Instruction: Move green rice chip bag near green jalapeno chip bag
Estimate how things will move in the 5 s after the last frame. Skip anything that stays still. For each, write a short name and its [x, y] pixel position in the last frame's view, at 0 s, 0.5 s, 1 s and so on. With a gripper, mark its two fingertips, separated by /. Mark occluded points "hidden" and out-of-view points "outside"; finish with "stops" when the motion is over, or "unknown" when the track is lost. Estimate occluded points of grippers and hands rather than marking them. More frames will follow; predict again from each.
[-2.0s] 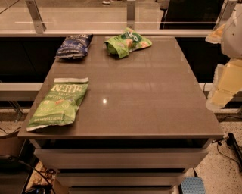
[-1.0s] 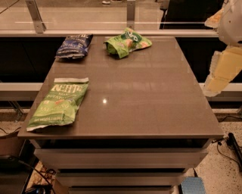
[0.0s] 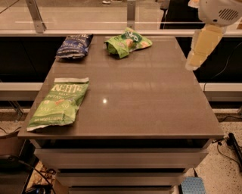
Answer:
robot gripper: [191, 68]/[189, 5] [182, 62]/[179, 3] [174, 55]/[169, 1] [166, 49]/[159, 0] [158, 47]/[148, 2] [152, 48]/[142, 5] [148, 50]/[137, 8] [145, 51]/[133, 11] [142, 53]/[128, 14] [139, 55]/[125, 18] [136, 58]/[121, 22]

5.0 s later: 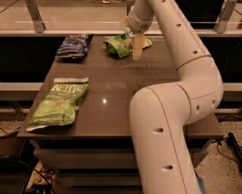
green rice chip bag: [127, 43] [127, 43] [127, 43] [127, 43] [127, 43] [127, 43] [126, 42] [125, 41] [124, 41] [122, 40] [123, 36]
robot gripper: [136, 58]/[121, 22] [134, 60]/[120, 23] [132, 60]/[118, 24] [131, 61]/[117, 25] [129, 60]/[116, 28] [126, 58]/[115, 35] [123, 54]/[116, 39] [122, 52]/[116, 39] [122, 52]/[116, 39] [120, 50]/[114, 37] [120, 47]/[114, 34]

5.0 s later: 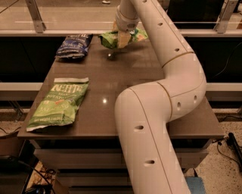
green rice chip bag: [123, 36] [123, 32] [124, 27] [125, 26] [127, 27] [126, 38] [126, 46] [123, 55] [121, 64] [122, 70] [122, 75]
robot gripper: [120, 47]/[114, 34] [121, 42]/[114, 29] [121, 38]/[115, 25] [122, 37]/[115, 23] [124, 39]/[116, 25] [123, 51]/[115, 35] [124, 60]/[114, 43] [121, 70]/[110, 52] [119, 80]/[108, 61] [124, 90]/[111, 71] [126, 95]/[112, 77]

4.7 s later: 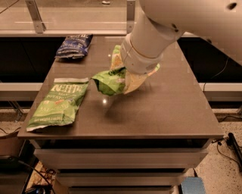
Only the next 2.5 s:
green rice chip bag: [123, 72] [121, 76] [118, 79] [114, 83] [109, 87] [109, 88]
robot gripper: [125, 93]/[112, 74] [127, 97]/[112, 78] [125, 100]/[110, 82] [122, 102]/[106, 85] [118, 105]/[102, 88] [119, 108]/[102, 89]

